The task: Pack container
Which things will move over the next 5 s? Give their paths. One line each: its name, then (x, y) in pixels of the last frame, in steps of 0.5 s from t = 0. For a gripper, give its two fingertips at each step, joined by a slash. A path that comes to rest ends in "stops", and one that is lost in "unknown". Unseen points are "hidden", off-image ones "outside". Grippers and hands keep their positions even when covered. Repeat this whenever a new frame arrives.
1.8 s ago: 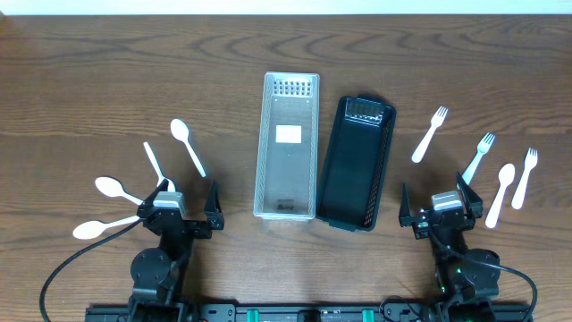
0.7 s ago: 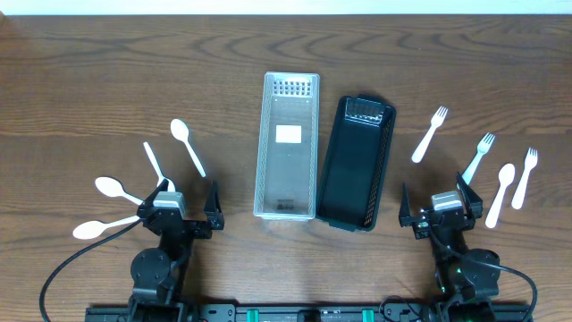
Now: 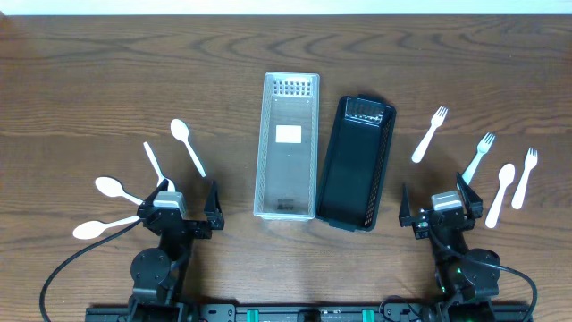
black plastic tray: (357, 162) (357, 162) (357, 162) (357, 162) (355, 161) (350, 159) (347, 157) stops
robot's left gripper: (167, 180)/(214, 183) (167, 180)/(214, 183) (150, 185)/(201, 185) (155, 177)/(205, 175) (169, 179)/(194, 179) (177, 180)/(192, 179) (176, 180)/(193, 179) (163, 180)/(206, 179) stops
robot's right gripper: (405, 186)/(455, 174) (404, 184)/(453, 176) (400, 181)/(446, 175) (418, 133)/(448, 135) (415, 140)/(415, 140) (397, 137)/(397, 137) (374, 134)/(379, 134) (412, 110)/(440, 116) (439, 112)/(465, 127) (427, 121)/(452, 136) (425, 128)/(444, 139)

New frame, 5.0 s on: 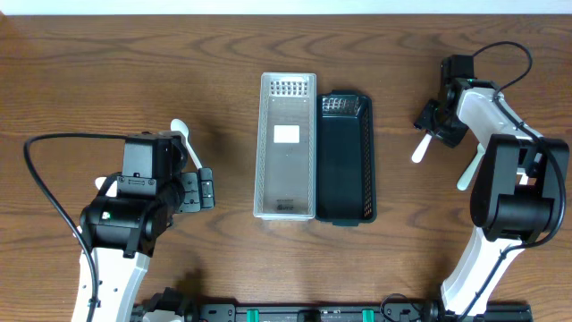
white plastic fork: (430, 134) (432, 135) (415, 114) (391, 108) (345, 158) (329, 165) stops
robot's right gripper: (425, 128)/(444, 139) (432, 133)/(436, 136) (432, 136)/(434, 137) (373, 103)/(376, 104) (343, 154)/(350, 154) (344, 123)/(359, 124) (483, 99)/(518, 122) (478, 142)/(506, 163) (466, 149)/(493, 168) (463, 151)/(490, 169) (473, 158)/(480, 163)

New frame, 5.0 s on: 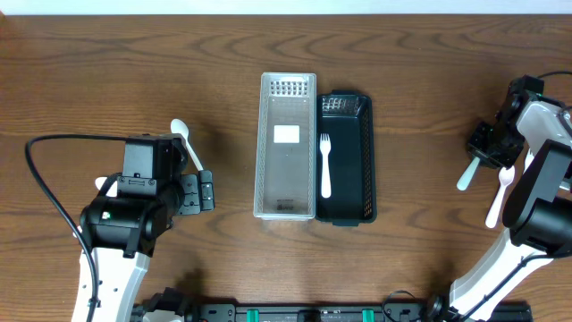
mint plastic fork: (476, 161) (469, 160) (397, 110) (358, 137) (337, 159) stops
robot's right gripper: (474, 159)/(480, 163) (469, 163)/(472, 164) (395, 98)/(399, 99) (336, 142)/(340, 142) (331, 152)/(348, 152) (432, 91)/(462, 101) (506, 146)/(539, 170) (486, 170)/(520, 190) (476, 174)/(509, 193) stops

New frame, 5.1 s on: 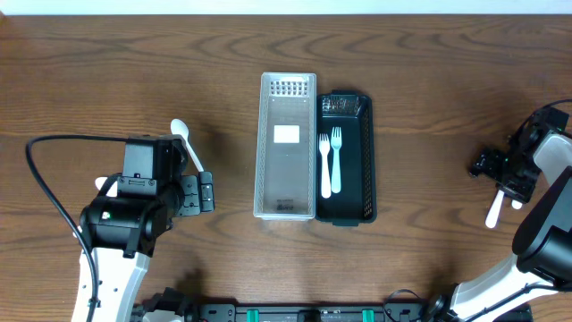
white wide-handled spoon: (500, 195) (486, 189) (481, 189) (412, 150) (354, 138) (348, 159) stops
robot's right gripper: (474, 175)/(505, 194) (484, 180)/(490, 184) (482, 182)/(484, 184) (446, 113)/(449, 114) (343, 136)/(346, 136) (334, 153)/(351, 154) (434, 74)/(473, 87) (522, 122)/(563, 146) (527, 150)/(565, 174) (517, 153)/(552, 174) (512, 155)/(545, 175)

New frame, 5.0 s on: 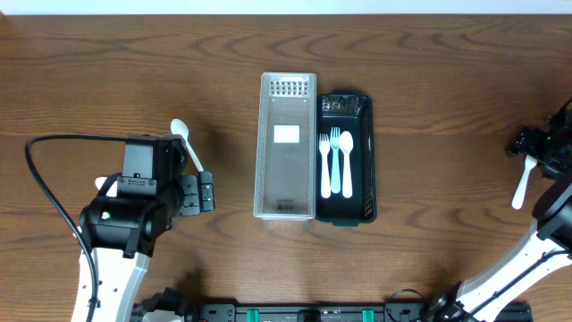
white plastic fork: (525, 178) (525, 178) (525, 178) (505, 169) (456, 148) (407, 126) (357, 140) (342, 168) (341, 174) stops
robot's left gripper: (161, 184)/(208, 183) (161, 185)/(208, 183) (161, 184)/(208, 183) (161, 185)/(208, 183) (161, 185)/(208, 183) (161, 185)/(208, 183) (161, 186)/(208, 185) (161, 186)/(208, 185) (161, 186)/(209, 184) (155, 151)/(199, 133) (156, 152)/(190, 129)
robot's right gripper: (512, 155)/(545, 175) (519, 157)/(540, 169) (523, 155)/(540, 165) (526, 157)/(536, 163) (518, 158)/(525, 163) (440, 84)/(449, 86) (341, 116)/(351, 115) (333, 144)/(348, 143) (334, 113)/(367, 108) (446, 111)/(490, 123) (437, 144)/(476, 157)

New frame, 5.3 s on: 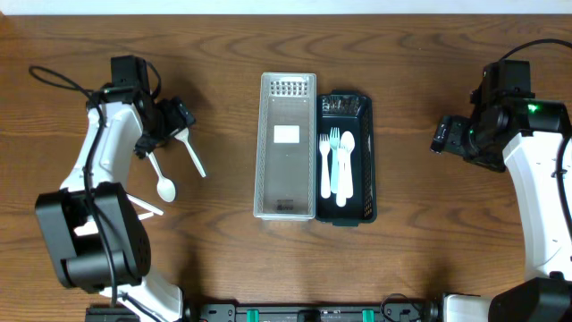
white thin-handled spoon: (188, 146) (188, 146) (188, 146) (188, 146) (188, 146) (187, 147) (185, 145) (218, 143) (278, 161) (290, 176) (291, 177)
robot's left gripper: (155, 141)/(188, 119) (166, 154)/(198, 134) (166, 155)/(199, 137) (170, 156)/(204, 139) (172, 156)/(201, 142) (182, 150)/(190, 146) (185, 146)/(187, 146) (212, 128)/(213, 127) (294, 155)/(295, 155) (280, 166)/(301, 172) (177, 120)/(221, 116)

